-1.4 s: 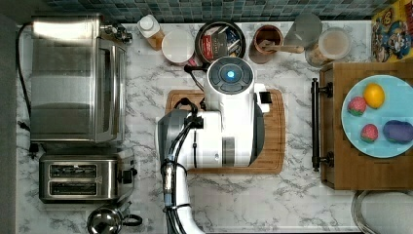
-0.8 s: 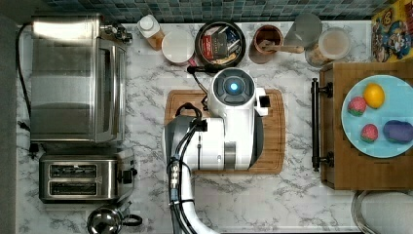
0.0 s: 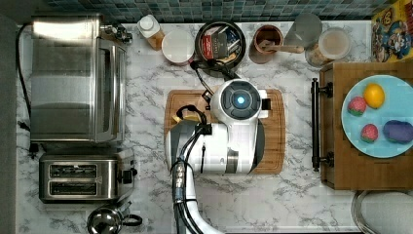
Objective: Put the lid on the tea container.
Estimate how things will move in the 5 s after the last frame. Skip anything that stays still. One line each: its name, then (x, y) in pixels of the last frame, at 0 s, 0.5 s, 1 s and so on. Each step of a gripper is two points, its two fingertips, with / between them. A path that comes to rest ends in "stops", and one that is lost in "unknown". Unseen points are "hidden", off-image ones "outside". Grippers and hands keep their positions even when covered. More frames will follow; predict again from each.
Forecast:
gripper: (234, 117)/(223, 107) (236, 109)/(224, 100) (235, 85)/(223, 75) (238, 48)/(225, 38) (237, 35)/(224, 26) (239, 47)/(227, 39) (234, 46)/(223, 38) (230, 47)/(218, 40) (236, 49)/(215, 37) (238, 47)/(213, 31) (237, 46)/(212, 30)

